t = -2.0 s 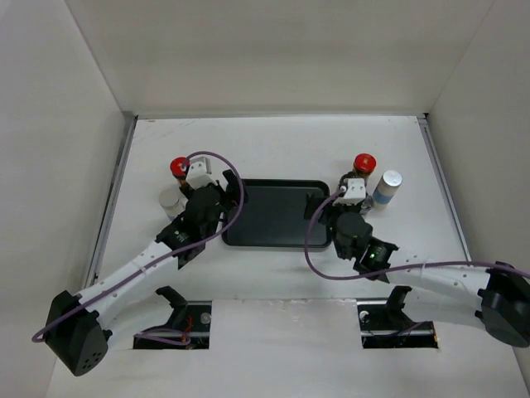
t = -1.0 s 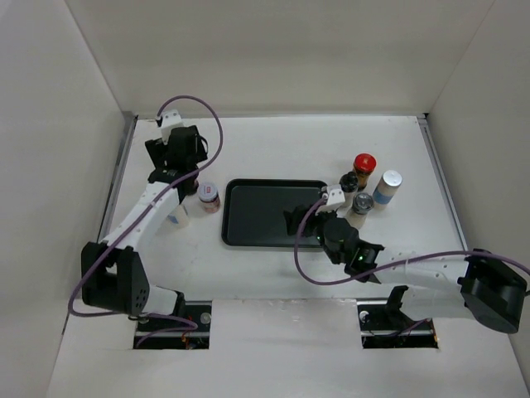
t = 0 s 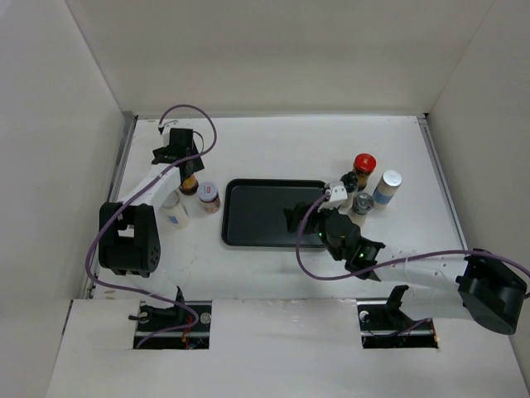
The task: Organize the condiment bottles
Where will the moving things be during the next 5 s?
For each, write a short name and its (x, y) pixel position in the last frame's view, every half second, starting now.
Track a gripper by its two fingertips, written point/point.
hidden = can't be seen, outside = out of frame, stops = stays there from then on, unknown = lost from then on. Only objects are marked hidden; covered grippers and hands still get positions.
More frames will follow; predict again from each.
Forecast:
red-lidded sauce jar: (185, 176) (197, 162) (227, 155) (251, 176) (247, 182) stops
small white-lidded jar: (209, 197) (209, 197) (209, 197) hidden hidden hidden hidden hidden hidden hidden (281, 190)
robot's left gripper: (173, 173)/(192, 167) (177, 167)/(196, 160) (205, 144)/(226, 139) (238, 166)/(259, 166) (236, 177)/(256, 177) (228, 157)/(258, 154) (198, 181)/(224, 174) (194, 189)/(216, 183) (198, 192)/(216, 187) (210, 188)/(231, 186) (265, 184)/(284, 187)
robot's right gripper: (284, 209)/(310, 204) (287, 208)/(312, 204) (290, 207)/(315, 203) (298, 202)/(323, 200) (299, 200)/(325, 199) (300, 202)/(325, 201) (299, 202)/(325, 201) (298, 204)/(323, 202) (299, 202)/(324, 201) (301, 199)/(326, 198) (312, 195)/(337, 198)

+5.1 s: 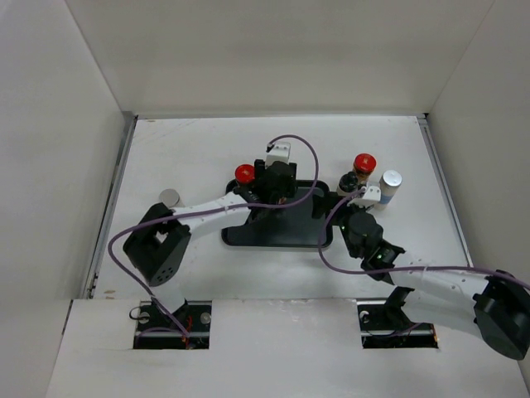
red-lidded sauce jar: (363, 171) (363, 171) (363, 171) (363, 171) (363, 171) (363, 171) (363, 171) (362, 165) (362, 150) (316, 169) (313, 186)
robot's left gripper: (269, 179)/(288, 181) (271, 176)/(291, 179) (273, 159)/(304, 162) (259, 193)/(275, 196) (253, 198)/(270, 202) (243, 196)/(261, 199) (236, 192)/(255, 194) (233, 192)/(254, 193) (230, 194)/(253, 194) stops
robot's right gripper: (314, 195)/(340, 197) (315, 195)/(340, 198) (330, 196)/(332, 196) (346, 185)/(367, 191) (355, 160)/(384, 168) (353, 156)/(381, 160) (348, 161)/(375, 164) (352, 161)/(373, 164) (356, 138)/(378, 141) (307, 164)/(329, 161) (302, 177)/(323, 174)

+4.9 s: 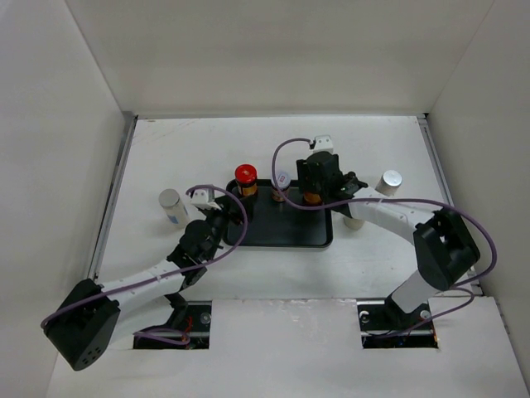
white shaker with blue label: (174, 208) (174, 208) (174, 208) hidden hidden (229, 209) (241, 215) stops
grinder with clear grey cap: (359, 211) (359, 211) (359, 211) (359, 211) (359, 211) (359, 211) (359, 211) (359, 211) (359, 211) (335, 213) (281, 219)
robot's left gripper: (229, 194)/(252, 194) (215, 195)/(242, 191) (167, 193)/(197, 178) (155, 202)/(181, 187) (170, 194)/(187, 186) (221, 192)/(240, 191) (230, 200)/(252, 200) (212, 191)/(243, 187) (196, 198)/(224, 190) (194, 197)/(222, 189) (184, 201)/(211, 189)
robot's right gripper: (303, 179)/(324, 176) (299, 173)/(327, 171) (295, 197)/(323, 194) (297, 205)/(324, 201) (297, 205)/(324, 202) (302, 202)/(329, 200) (319, 198)/(323, 198) (345, 176)/(374, 183) (349, 192)/(377, 199) (350, 197)/(370, 201) (270, 206)/(290, 202)

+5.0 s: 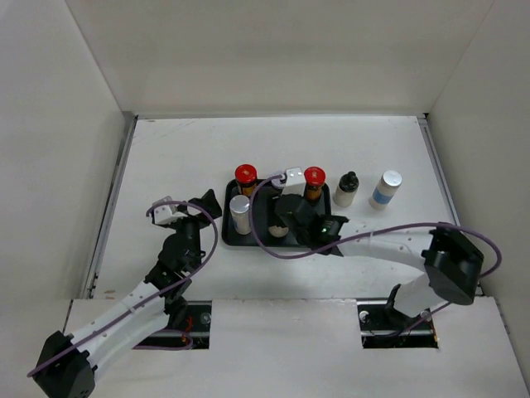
grinder with clear grey cap: (279, 219) (264, 219) stops
black-capped bottle: (346, 189) (346, 189) (346, 189) (346, 189) hidden hidden hidden (290, 222) stops
white shaker with blue label: (385, 189) (385, 189) (385, 189) (385, 189) (385, 189) (385, 189) (385, 189) (385, 189) (384, 188) (382, 186) (357, 197)
robot's right gripper: (268, 207)/(288, 202) (251, 209)/(274, 203) (302, 186)/(313, 186) (339, 180)/(364, 187) (340, 181)/(359, 186) (321, 198)/(342, 200) (286, 216)/(306, 214) (290, 200)/(318, 201) (383, 171)/(408, 186) (385, 171)/(402, 180) (354, 180)/(374, 186)

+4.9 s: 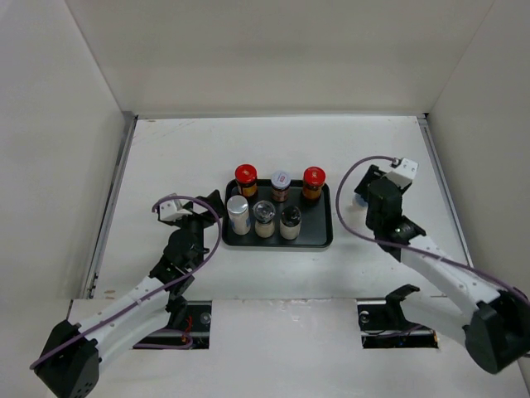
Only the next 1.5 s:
white shaker with blue label: (368, 191) (323, 217) (319, 218) (319, 218)
robot's left gripper: (190, 200)/(216, 189) (190, 203)/(216, 192) (182, 200)/(208, 185) (175, 198)/(202, 182)
robot's right gripper: (367, 175)/(386, 183) (317, 199)/(337, 200) (303, 203)/(331, 202) (327, 182)/(355, 187)

